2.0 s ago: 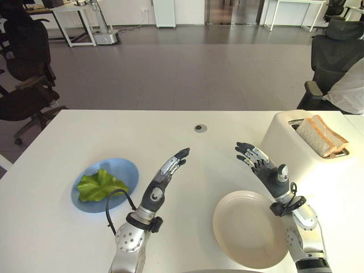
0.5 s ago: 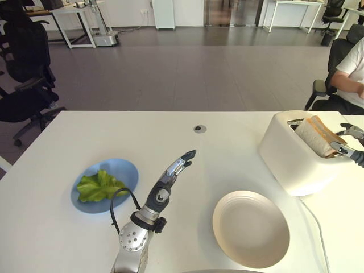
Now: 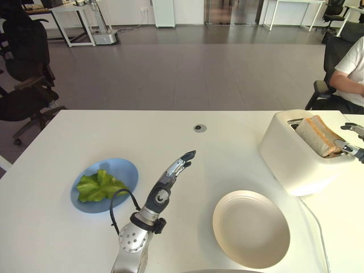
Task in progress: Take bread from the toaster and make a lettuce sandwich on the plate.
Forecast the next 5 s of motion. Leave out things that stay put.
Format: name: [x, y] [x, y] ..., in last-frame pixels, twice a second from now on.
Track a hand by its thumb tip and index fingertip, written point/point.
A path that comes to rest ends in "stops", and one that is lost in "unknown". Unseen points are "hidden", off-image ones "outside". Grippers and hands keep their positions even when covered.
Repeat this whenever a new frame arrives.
white bread slice: [328, 135] [329, 135] [316, 122] [257, 199] [244, 222] [250, 227] stops
green lettuce leaf: [101, 187] [101, 187] [101, 187] [101, 186] [103, 186] [112, 188] [159, 198] [206, 208] [245, 216] [254, 220] [244, 226]
left robot hand: [163, 194]/[196, 151] [162, 195]/[194, 151] [156, 194]/[185, 149] [121, 191]/[139, 145] [103, 191]/[108, 157] [120, 196]/[114, 170] [159, 204]/[158, 182] [198, 211]/[202, 194] [231, 217]/[240, 205] [241, 218]/[252, 207] [241, 244]/[247, 203]
right robot hand: [334, 142]/[341, 127] [334, 147]/[338, 132] [340, 114]/[346, 111] [270, 191]/[249, 170] [256, 202]/[237, 184] [266, 180]/[236, 171] [271, 173]/[241, 163] [276, 165]/[246, 155] [279, 159]/[249, 149] [274, 162]/[245, 152] [272, 163]/[242, 153]

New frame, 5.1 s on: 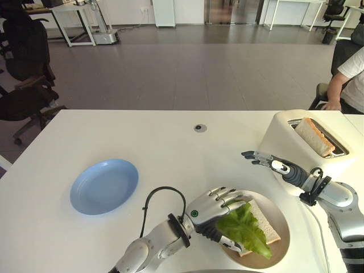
white bread slice: [250, 227] [250, 227] [250, 227] [250, 227] [250, 228] [251, 231] [252, 231] [245, 224] [224, 195] [213, 160] [213, 159]
white bread slice: [315, 138] [315, 138] [316, 134] [295, 143] [257, 206] [253, 223] [249, 223] [245, 214] [222, 184] [211, 150] [211, 150]
green lettuce leaf: [242, 227] [241, 226] [241, 226] [241, 226] [241, 227] [243, 232] [243, 232] [236, 224] [216, 193] [204, 158] [205, 158]
beige plate: [251, 229] [251, 229] [251, 229] [251, 229] [252, 230] [253, 232] [253, 231] [246, 224] [225, 192] [213, 158] [213, 157]
left robot hand: [241, 250]/[246, 202] [216, 216]/[218, 170] [210, 209]/[211, 163] [204, 220]/[210, 164] [216, 262]/[233, 189] [235, 270]/[260, 230] [222, 269]/[244, 238] [201, 253]/[206, 243] [209, 236]/[212, 228] [189, 186]/[191, 180] [165, 195]/[192, 163]
right robot hand: [272, 164]/[242, 154] [304, 150]/[307, 127] [317, 140]/[321, 117] [308, 134]/[308, 116] [260, 190]/[234, 179] [257, 198]/[234, 188] [284, 184]/[254, 178] [315, 253]/[302, 249] [262, 231]/[253, 224] [223, 192]/[218, 186] [263, 170]/[230, 154]

